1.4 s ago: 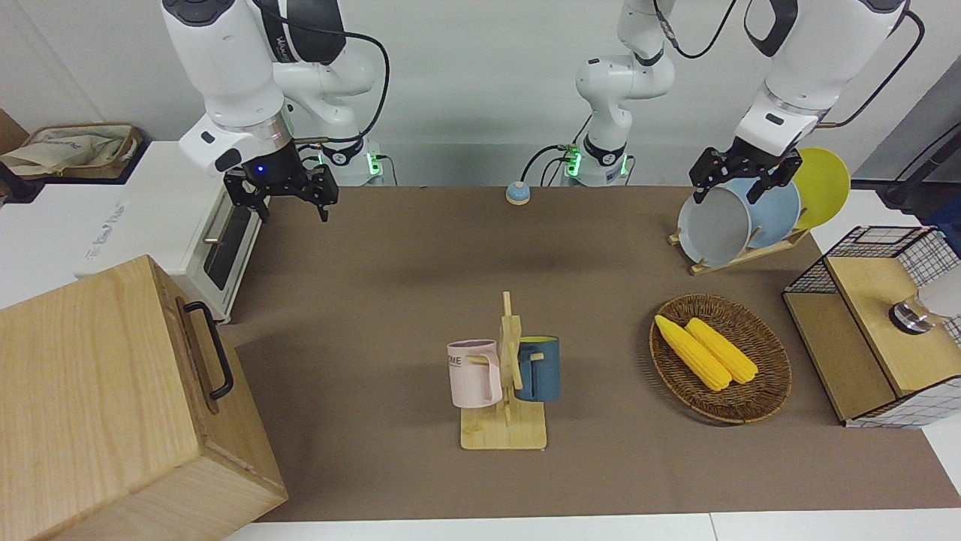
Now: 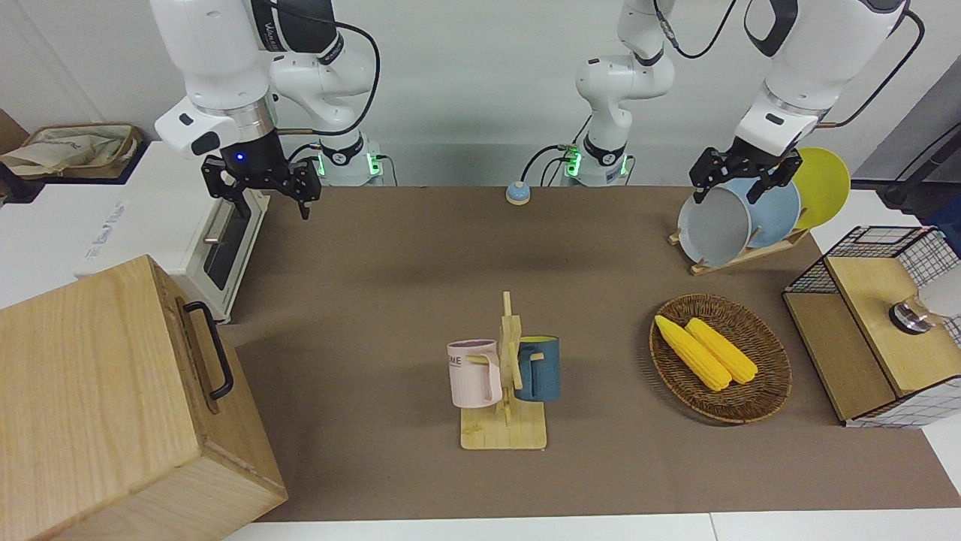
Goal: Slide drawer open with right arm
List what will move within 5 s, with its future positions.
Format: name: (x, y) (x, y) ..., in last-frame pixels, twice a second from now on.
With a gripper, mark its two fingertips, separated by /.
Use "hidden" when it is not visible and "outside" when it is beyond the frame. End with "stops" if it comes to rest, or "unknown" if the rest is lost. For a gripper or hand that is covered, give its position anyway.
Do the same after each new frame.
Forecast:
wooden drawer with black handle: (108, 410) (108, 410) (108, 410) (108, 410) (108, 410) (108, 410) (108, 410) (114, 408) (133, 400) (174, 380) (237, 351)
robot's right gripper: (248, 214)/(305, 216) (231, 213)/(293, 223) (247, 229)/(304, 249) (259, 281)/(301, 304) (236, 312)/(266, 335) (203, 327)/(230, 350) (192, 337)/(212, 355) (199, 351)/(204, 355) (207, 349)/(212, 353) (268, 322)/(272, 327) (336, 293)/(339, 298)

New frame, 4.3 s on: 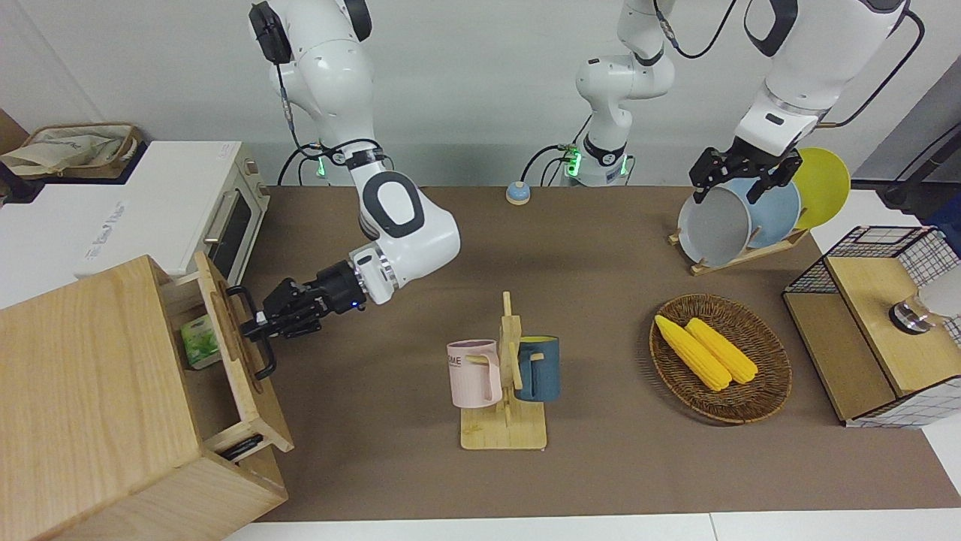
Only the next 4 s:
wooden drawer with black handle: (153, 389) (217, 360) (273, 335) stops
robot's right gripper: (244, 332)/(249, 337) (313, 303)/(316, 308) (372, 279)/(374, 285) (373, 277)/(375, 282) (381, 260)/(390, 285) (383, 257)/(397, 284) (393, 225)/(421, 250) (357, 182)/(406, 200) (286, 186)/(345, 190)

